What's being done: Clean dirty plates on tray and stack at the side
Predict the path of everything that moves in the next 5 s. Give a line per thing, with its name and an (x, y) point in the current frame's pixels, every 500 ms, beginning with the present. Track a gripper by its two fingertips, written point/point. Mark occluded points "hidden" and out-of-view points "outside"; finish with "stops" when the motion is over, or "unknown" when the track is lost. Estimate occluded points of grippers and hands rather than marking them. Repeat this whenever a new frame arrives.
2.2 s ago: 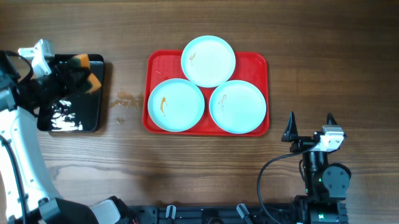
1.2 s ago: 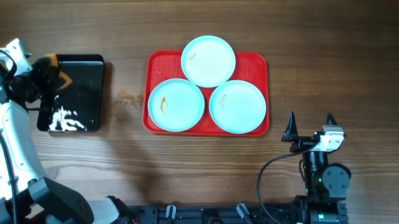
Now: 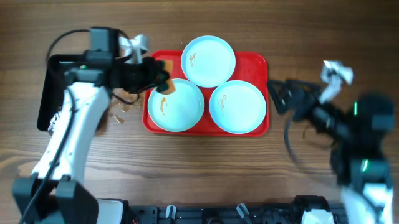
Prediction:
orange and green sponge: (163, 77) (172, 92) (179, 101) (178, 101) (178, 101) (176, 102) stops
light blue plate: (238, 106) (238, 106) (238, 106) (238, 106) (238, 106) (238, 106) (239, 106) (240, 110) (241, 113) stops
robot's left gripper: (168, 76)/(168, 76) (174, 92)/(174, 92) (182, 101)/(182, 101) (180, 101)/(180, 101) (180, 101)/(180, 101) (178, 102)/(178, 102) stops
robot's right gripper: (267, 79)/(285, 78) (220, 76)/(241, 70) (206, 79)/(214, 78) (203, 85)/(213, 83) (192, 78)/(217, 73) (201, 79)/(212, 77) (199, 87)/(209, 85) (197, 90)/(207, 87) (200, 94)/(213, 91) (197, 106)/(209, 104) (198, 105)/(205, 104)

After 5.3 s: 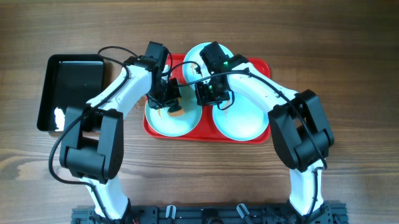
orange and green sponge: (175, 103) (176, 104) (179, 107) (180, 111) (179, 112) (179, 113) (169, 113) (159, 110) (165, 112) (166, 114) (159, 113)
robot's left gripper: (177, 103)/(177, 103) (177, 103)/(177, 103) (179, 108)/(186, 106) (176, 108)/(183, 106) (179, 108)/(180, 108) (179, 109)/(179, 109) (163, 110)/(163, 110) (152, 109)/(152, 109) (164, 103)/(164, 103) (170, 117)/(170, 117) (152, 118)/(152, 118)

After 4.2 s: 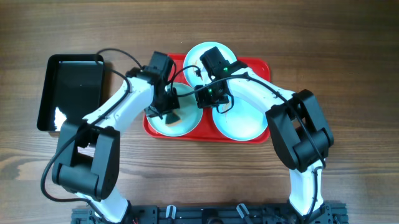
orange and green sponge: (171, 114) (163, 114) (156, 113) (148, 99) (146, 93) (153, 97) (161, 99) (165, 100) stops
light blue plate: (175, 110) (175, 110) (175, 110) (174, 99) (185, 85) (201, 70) (198, 70) (195, 74) (196, 75) (200, 74) (204, 74)
robot's left gripper: (169, 111)/(170, 111) (164, 119)/(164, 119) (148, 110)/(148, 110) (144, 92)/(144, 92) (144, 89)/(144, 89) (147, 91)/(147, 91) (162, 94)/(162, 94) (161, 94)/(162, 94) (162, 97)/(162, 97) stops
robot's right gripper: (200, 105)/(200, 105) (200, 105)/(200, 105) (200, 105)/(200, 104) (201, 105)/(202, 104) (213, 75)/(214, 75) (240, 61)/(240, 61) (224, 65)/(224, 65) (223, 66)/(223, 66) (223, 68)/(223, 68) (222, 70)/(222, 70) (223, 75)/(223, 75)

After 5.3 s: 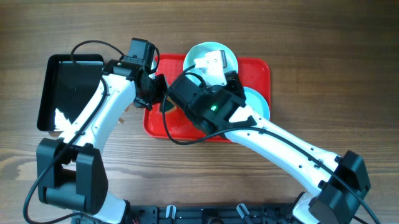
light blue plate: (207, 73) (201, 73) (211, 68) (278, 63) (314, 68) (316, 78) stops
robot's right gripper: (236, 72)/(236, 72) (237, 69)/(238, 69) (239, 71)/(239, 71) (306, 66)/(306, 66) (329, 95)/(329, 95) (328, 86)/(337, 111) (268, 71)/(283, 83) (226, 63)/(254, 63) (228, 65)/(242, 66) (229, 63)/(239, 64) (231, 68)/(238, 69)

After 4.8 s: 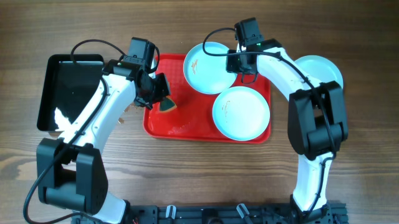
orange and green sponge: (166, 100) (166, 100) (166, 100) (165, 98) (161, 104) (165, 104) (170, 97) (168, 100) (166, 103) (160, 95) (165, 90)
light blue plate: (211, 68) (209, 68) (201, 70) (187, 93) (176, 99) stops
robot's left gripper: (163, 96)/(163, 96) (163, 96)/(163, 96) (163, 96)/(163, 96) (164, 92)/(164, 92) (158, 99)/(159, 99) (164, 100)/(164, 100) (170, 91)/(170, 91) (179, 94)/(179, 94) (168, 102)/(168, 102) (151, 94)/(151, 94) (167, 85)/(167, 85)
robot's right gripper: (230, 65)/(239, 66) (232, 69)/(236, 70) (226, 71)/(226, 71) (207, 96)/(207, 96) stops

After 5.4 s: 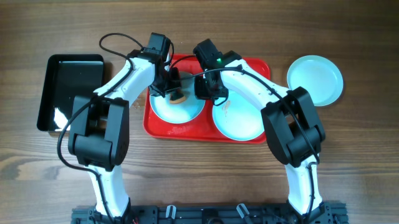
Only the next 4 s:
orange and green sponge: (176, 92) (156, 100) (148, 91) (156, 94) (163, 96) stops
light blue plate: (177, 97) (175, 98) (178, 96) (195, 72) (212, 47) (214, 44) (214, 44) (216, 49) (218, 55)
robot's left gripper: (174, 90)/(174, 90) (148, 96)/(148, 96) (146, 82)/(146, 82) (159, 93)/(159, 93) (162, 93)/(162, 93) stops
robot's right gripper: (204, 96)/(204, 96) (202, 97)/(202, 97) (205, 95)/(205, 95) (224, 62)/(225, 62) (244, 35)/(245, 35) (231, 37)/(231, 37) (232, 36)/(232, 36) (234, 39)/(234, 39) (230, 47)/(230, 47)

